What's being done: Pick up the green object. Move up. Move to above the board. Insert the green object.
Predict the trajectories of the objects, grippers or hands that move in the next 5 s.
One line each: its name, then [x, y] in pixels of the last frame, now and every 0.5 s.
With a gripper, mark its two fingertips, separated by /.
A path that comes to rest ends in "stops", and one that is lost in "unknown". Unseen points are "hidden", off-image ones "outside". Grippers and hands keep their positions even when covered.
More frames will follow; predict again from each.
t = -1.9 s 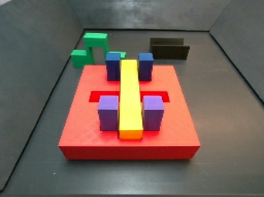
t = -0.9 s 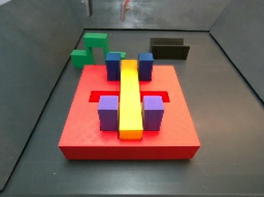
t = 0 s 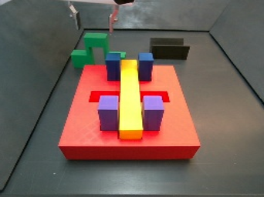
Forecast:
green arch-shaped block: [98, 51] [98, 51] [98, 51] [98, 51] [98, 51] [99, 51] [101, 51] [101, 51] [100, 52] [100, 53] [100, 46]
gripper: [110, 31]/[80, 29] [109, 32]/[80, 29] [110, 33]/[80, 30] [111, 34]/[82, 31] [113, 38]/[84, 34] [114, 42]/[85, 39] [115, 48]/[87, 45] [107, 48]/[94, 47] [107, 48]/[95, 47] [107, 50]/[94, 49] [106, 43]/[93, 42]

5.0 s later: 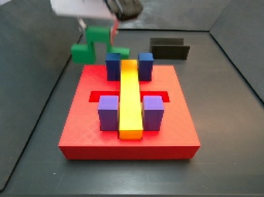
green arch-shaped block: [100, 46] [93, 6] hidden hidden hidden [135, 9] [140, 36] [140, 56] [132, 64] [131, 68] [130, 70]
gripper: [106, 43]/[93, 42] outside outside outside outside outside [155, 29]/[132, 29] [150, 49]/[129, 50] [142, 56]/[121, 57] [140, 59]/[119, 62] [139, 62]/[119, 64]

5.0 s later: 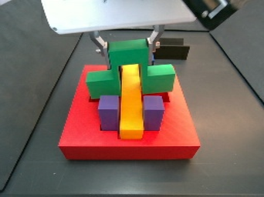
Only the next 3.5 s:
green arch-shaped block: [130, 70] [128, 74] [130, 76] [131, 79] [130, 80] [127, 82] [128, 89] [129, 93]
gripper: [139, 62]/[119, 64] [137, 67]/[117, 69] [139, 69]/[119, 71] [140, 71]/[120, 72] [139, 74]/[119, 74] [136, 74]/[117, 75] [138, 80]/[119, 81] [139, 90]/[121, 90]

